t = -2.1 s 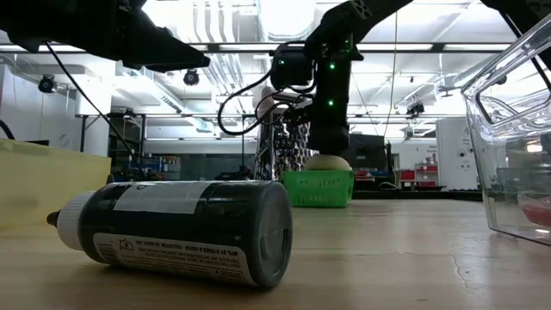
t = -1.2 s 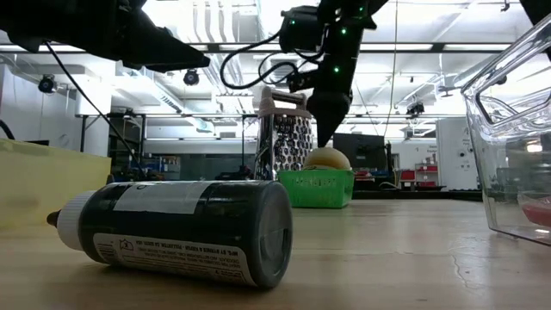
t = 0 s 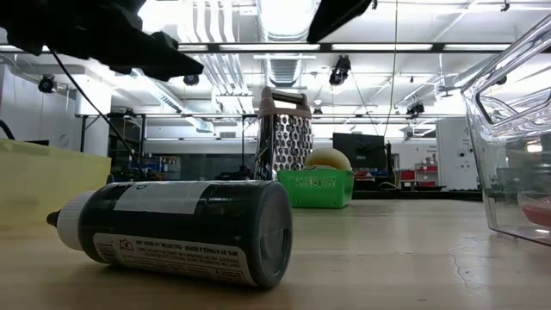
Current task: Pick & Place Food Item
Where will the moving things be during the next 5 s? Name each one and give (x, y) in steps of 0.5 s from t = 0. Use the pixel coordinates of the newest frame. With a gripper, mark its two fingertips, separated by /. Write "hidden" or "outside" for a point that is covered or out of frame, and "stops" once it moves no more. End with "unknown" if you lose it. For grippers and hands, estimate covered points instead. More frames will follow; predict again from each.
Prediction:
black squeeze bottle with white cap: (178, 231) (178, 231) (178, 231) (178, 231) (178, 231) (178, 231) (173, 231) (170, 232) (157, 204) (135, 157) (113, 111)
robot's left gripper: (202, 68)/(185, 61) (172, 61)/(130, 41) (182, 116)/(126, 103) (157, 120)/(85, 97) (118, 147)/(13, 117) (131, 168)/(18, 136) (145, 207)/(40, 196) (137, 243)/(25, 248) (133, 250)/(53, 256) (101, 228)/(52, 229) (99, 119)/(74, 116)
robot's right gripper: (313, 36)/(310, 45) (330, 5)/(321, 25) outside/(331, 15) outside outside/(350, 18) outside/(352, 20) outside/(352, 20) outside/(351, 20) outside/(349, 21) stops

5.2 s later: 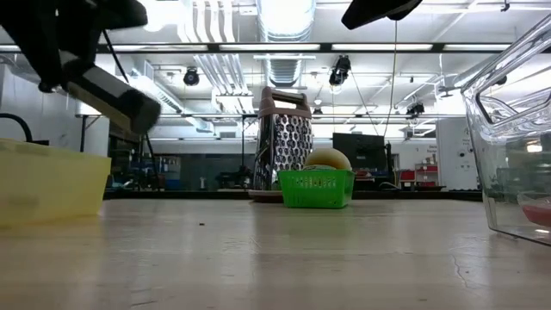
black squeeze bottle with white cap: (104, 92) (77, 102) (73, 92) (19, 124) (9, 153) (23, 162) (47, 166) (55, 168) stops
robot's left gripper: (85, 94)/(63, 92) (61, 88)/(38, 86) (55, 87)/(32, 85) (5, 102)/outside (5, 131)/outside (24, 142)/outside (69, 145)/(15, 146) (95, 126)/(44, 128) (108, 76)/(77, 78) (99, 15)/(81, 6) outside
robot's right gripper: outside/(350, 24) outside/(350, 24) outside/(350, 26) outside/(351, 26) outside/(348, 27) outside/(348, 27) outside/(348, 27) outside/(348, 27) outside/(329, 17) outside outside

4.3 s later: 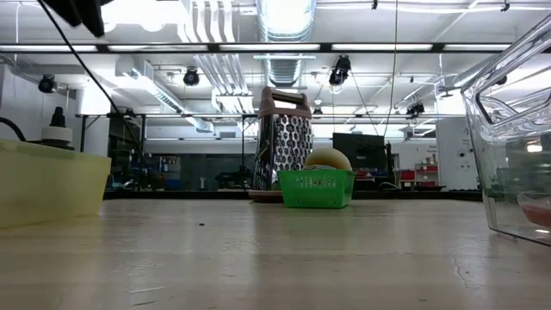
robot's left gripper: (105, 42)/(81, 33) outside outside outside outside outside (13, 13)/(13, 13) (42, 35)/(42, 35) (40, 25)/(40, 25) (52, 26)/(52, 26) (75, 40)/(75, 40)
robot's right gripper: outside outside outside outside outside outside (515, 25)/(515, 25) (468, 34)/(468, 34) (457, 11)/(457, 11) (464, 19)/(464, 19) (464, 35)/(464, 35)

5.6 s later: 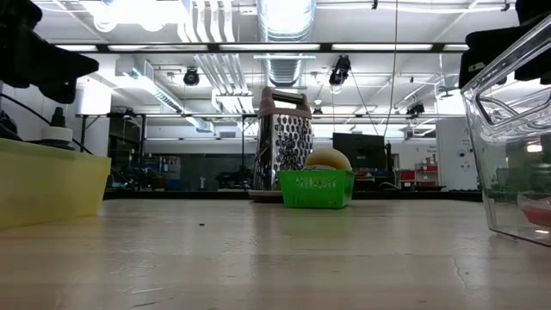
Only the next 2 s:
robot's right gripper: (469, 41)/(468, 41) (469, 57)/(469, 58) stops

